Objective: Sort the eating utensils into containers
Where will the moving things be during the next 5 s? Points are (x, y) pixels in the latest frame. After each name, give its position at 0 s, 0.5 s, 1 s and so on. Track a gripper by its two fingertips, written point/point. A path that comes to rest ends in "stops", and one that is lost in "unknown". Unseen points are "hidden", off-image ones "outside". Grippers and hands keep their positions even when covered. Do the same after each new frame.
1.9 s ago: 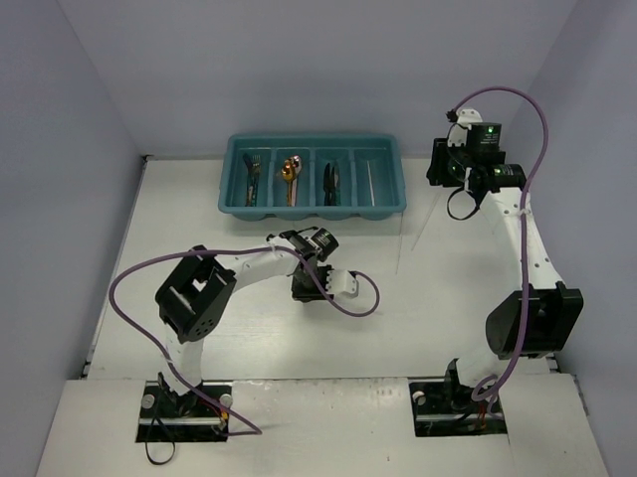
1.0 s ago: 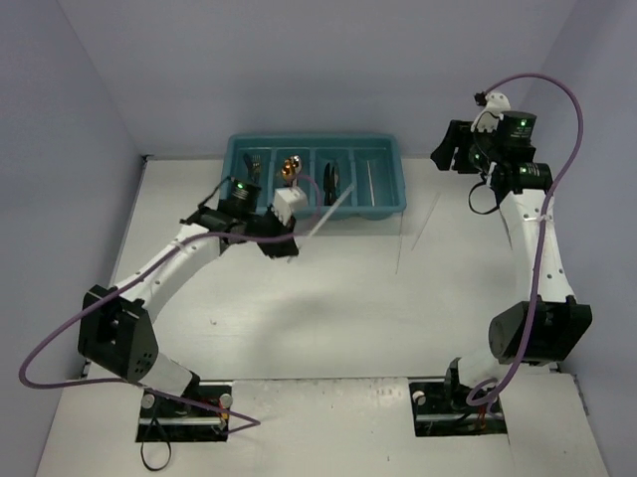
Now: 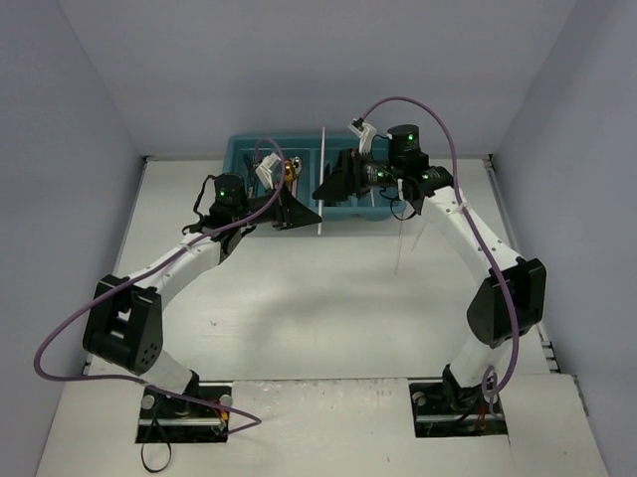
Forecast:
white chopstick: (321, 181) (336, 168) (370, 154) (378, 162) (375, 178) (372, 184) stops
robot's left gripper: (321, 218)/(322, 218) (316, 220)/(328, 218) (265, 204)/(286, 205) (256, 218)/(280, 219) (255, 219)/(280, 220) (253, 219)/(278, 219) (251, 220)/(276, 220) stops
robot's right gripper: (314, 194)/(326, 191) (316, 191)/(318, 191) (390, 147)/(392, 147) (378, 169)/(381, 169) (367, 176)/(378, 176) (435, 150)/(445, 151) (437, 196)/(445, 198) (439, 203)/(446, 206) (431, 205)/(442, 210) (414, 203)/(426, 206) (413, 212)/(423, 213)

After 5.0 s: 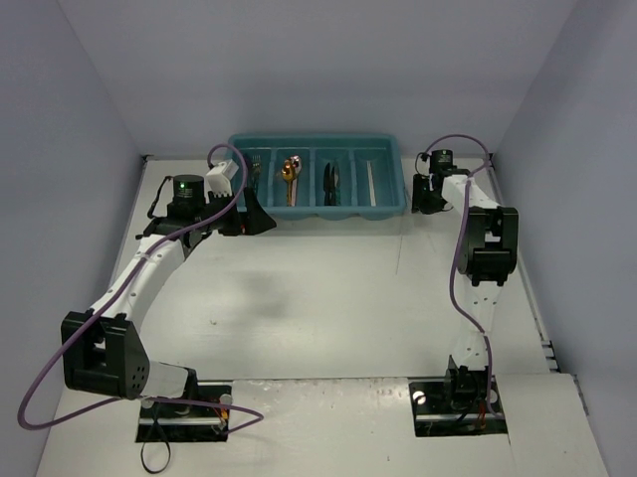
white chopstick: (425, 222) (428, 223) (430, 173) (386, 243) (370, 263) (363, 269) (360, 267) (323, 220) (303, 191) (304, 188) (314, 182)
robot's left gripper: (251, 224)/(276, 223) (250, 224)/(275, 223) (267, 215)/(285, 217) (288, 232)/(299, 235) (318, 276)/(331, 289) (332, 286)/(341, 297) (341, 296)/(342, 297) (298, 229)/(300, 229) (304, 225)/(306, 226) (308, 224)/(309, 225) (303, 221)/(316, 226)
robot's right gripper: (413, 212)/(423, 213) (426, 220)/(429, 220) (423, 174)/(425, 172) (385, 240)/(384, 238) (367, 268)/(365, 266) (356, 277)/(354, 275) (354, 280)/(346, 272) (356, 267)/(346, 237) (304, 217)/(318, 200) (300, 188)/(307, 187) (306, 183)/(307, 183)

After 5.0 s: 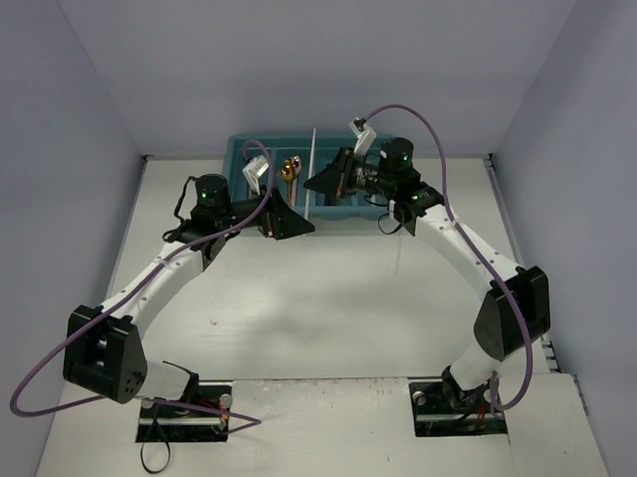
white chopstick: (310, 184) (370, 157) (381, 167) (375, 181) stops
white chopstick: (400, 241) (400, 241) (400, 241) (400, 241) (400, 241) (400, 241) (403, 241) (411, 241) (424, 224) (401, 213) (369, 250)
robot's left gripper: (303, 221)/(316, 226) (243, 198)/(272, 199) (219, 222)/(253, 221) (216, 225)/(250, 224) (218, 226)/(252, 223) (218, 226)/(252, 223) (218, 226)/(252, 223) (218, 227)/(252, 223) (221, 223)/(254, 222) (256, 212)/(279, 218) (286, 241)/(298, 248)
robot's right gripper: (306, 183)/(307, 183) (383, 139)/(386, 139) (379, 173)/(382, 172) (382, 166)/(395, 165) (416, 210)/(426, 211) (405, 235)/(414, 237) (398, 238)/(408, 241) (410, 238)/(412, 239) (423, 235)/(426, 236) (405, 205)/(407, 204) (371, 255)/(370, 253)

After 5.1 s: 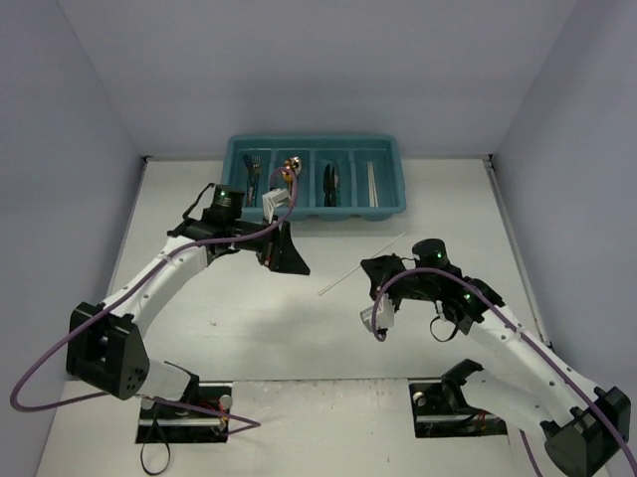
white chopstick: (362, 263) (343, 276) (342, 271) (315, 228) (292, 188) (292, 182) (299, 188) (319, 174) (384, 134) (380, 165) (370, 183)
robot's left gripper: (298, 260)/(310, 269) (312, 283)/(324, 297) (321, 298)/(322, 300) (299, 255)/(301, 256) (293, 228)/(294, 228) (296, 221)/(297, 222) (303, 227)/(304, 228) (285, 218)/(299, 221) (206, 216)/(240, 212) (199, 231)/(234, 228) (198, 233)/(234, 231)
robot's right gripper: (361, 264)/(360, 262) (344, 276)/(342, 275) (341, 272)/(339, 271) (355, 273)/(347, 244) (321, 227)/(335, 213) (298, 195)/(305, 192) (291, 197)/(297, 197) (313, 172)/(315, 172) (379, 151)/(381, 151) (378, 169)/(380, 169) (366, 174)/(379, 173)

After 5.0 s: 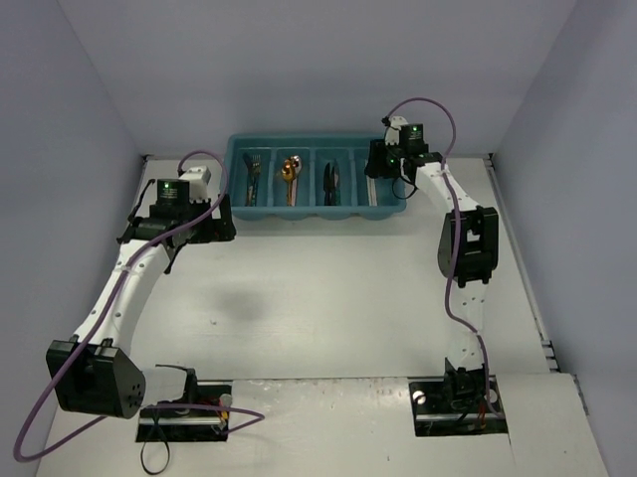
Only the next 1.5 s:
robot's left gripper: (198, 233)/(234, 231) (196, 230)/(232, 233) (176, 244)/(214, 251) (167, 249)/(206, 255)
robot's right gripper: (365, 173)/(379, 171) (391, 157)/(417, 149) (424, 227)/(464, 217) (432, 224)/(474, 216)

